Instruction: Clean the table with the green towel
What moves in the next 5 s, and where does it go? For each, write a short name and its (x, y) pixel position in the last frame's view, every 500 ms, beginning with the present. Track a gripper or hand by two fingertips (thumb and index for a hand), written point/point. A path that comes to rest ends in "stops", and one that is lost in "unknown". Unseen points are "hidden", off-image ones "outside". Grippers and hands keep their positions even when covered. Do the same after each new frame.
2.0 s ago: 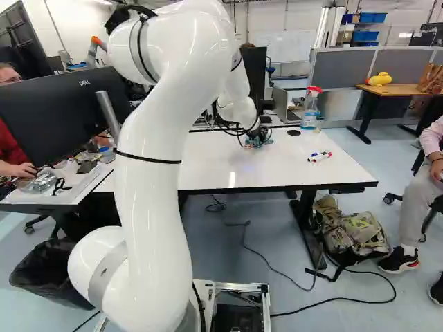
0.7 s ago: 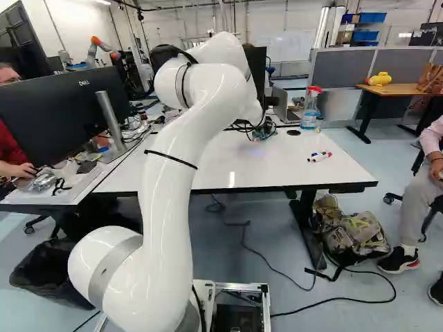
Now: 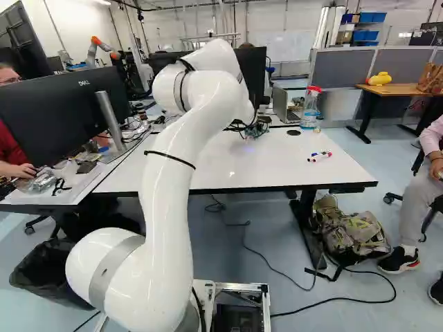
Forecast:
green towel: (255, 133) (249, 134) (248, 137) (248, 140) (250, 143) (250, 143) (248, 145) (246, 150) (249, 144) (252, 138) (254, 133)
robot's right gripper: (258, 131)/(262, 132) (251, 133)/(255, 134) (249, 137)/(253, 137) (250, 141)/(254, 141) (252, 143)/(257, 144) (252, 139)/(256, 140) (249, 143)/(254, 144) (248, 148)/(253, 149) (248, 149)/(253, 150) (252, 139)/(257, 140) (256, 130)/(261, 131)

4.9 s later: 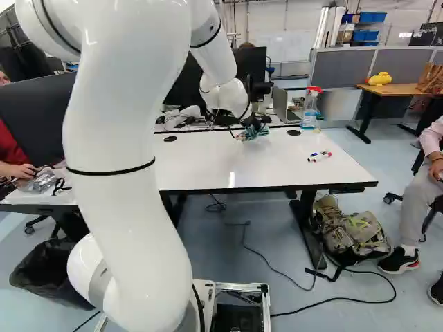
green towel: (254, 133) (254, 132) (254, 130) (253, 129) (253, 134) (253, 137) (253, 137) (253, 138) (259, 139) (265, 137) (263, 134)
robot's right gripper: (255, 131)/(260, 132) (257, 127)/(262, 128) (256, 124)/(261, 124) (255, 127)/(260, 127) (255, 133)/(259, 133) (255, 137)/(259, 137) (255, 137)/(259, 138) (255, 139)/(259, 139) (261, 141)/(266, 141) (268, 138)/(272, 139) (265, 134)/(270, 135)

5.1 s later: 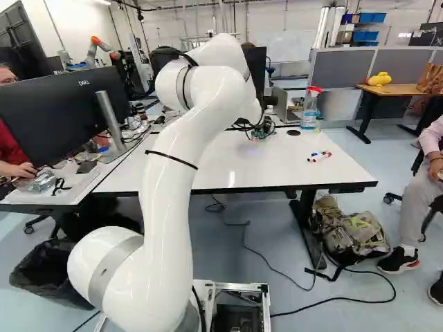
green towel: (262, 133) (256, 134) (254, 137) (257, 138) (262, 136) (262, 133) (258, 134) (254, 137) (251, 139) (246, 139) (243, 140)
robot's right gripper: (264, 134)/(268, 134) (257, 135)/(261, 135) (253, 138)/(258, 139) (258, 140)/(263, 140) (265, 137)/(269, 138) (265, 133)/(269, 134) (259, 134)/(263, 135) (255, 138)/(259, 139) (253, 140)/(257, 140) (247, 136)/(252, 137) (243, 137)/(248, 138)

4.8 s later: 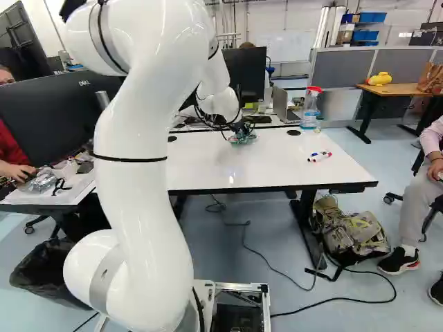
green towel: (243, 138) (242, 142) (242, 144) (242, 146) (234, 142) (224, 140) (214, 140) (203, 141) (193, 142) (181, 143) (170, 146)
human hand on the left: (34, 168)/(36, 174) (34, 168)/(36, 174) (34, 168)/(36, 174) (34, 168)/(36, 174) (25, 173)/(27, 180) outside outside outside outside outside outside
robot's right gripper: (244, 136)/(248, 136) (243, 140)/(248, 140) (243, 144)/(248, 144) (243, 144)/(248, 144) (236, 140)/(241, 140) (226, 137)/(231, 137) (215, 137)/(220, 138) (205, 138)/(210, 138) (194, 139)/(200, 139) (183, 140)/(189, 140) (172, 142)/(178, 141)

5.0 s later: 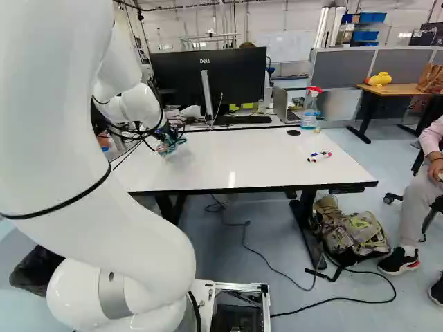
green towel: (170, 146) (159, 148) (146, 151) (131, 155) (121, 158) (115, 160) (118, 170) (121, 177) stops
robot's right gripper: (172, 142)/(178, 141) (161, 144)/(166, 143) (148, 147)/(154, 146) (136, 151)/(142, 149) (122, 156)/(129, 154) (114, 159)/(121, 157) (107, 161)/(127, 154) (100, 162)/(134, 151) (113, 160)/(146, 150) (126, 157)/(159, 149) (140, 154)/(171, 148)

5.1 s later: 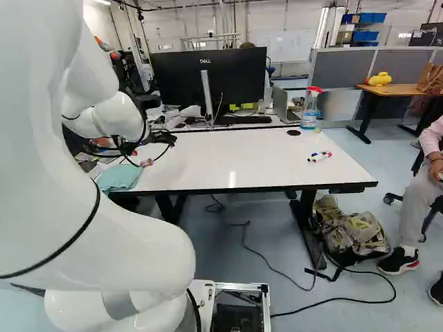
robot's right gripper: (143, 154)/(174, 147) (156, 151)/(186, 146) (168, 148)/(198, 145) (180, 146)/(209, 144) (190, 144)/(218, 144) (190, 144)/(218, 144) (190, 146)/(219, 145) (190, 148)/(219, 148) (191, 152)/(220, 152) (190, 156)/(220, 155) (189, 158)/(220, 158)

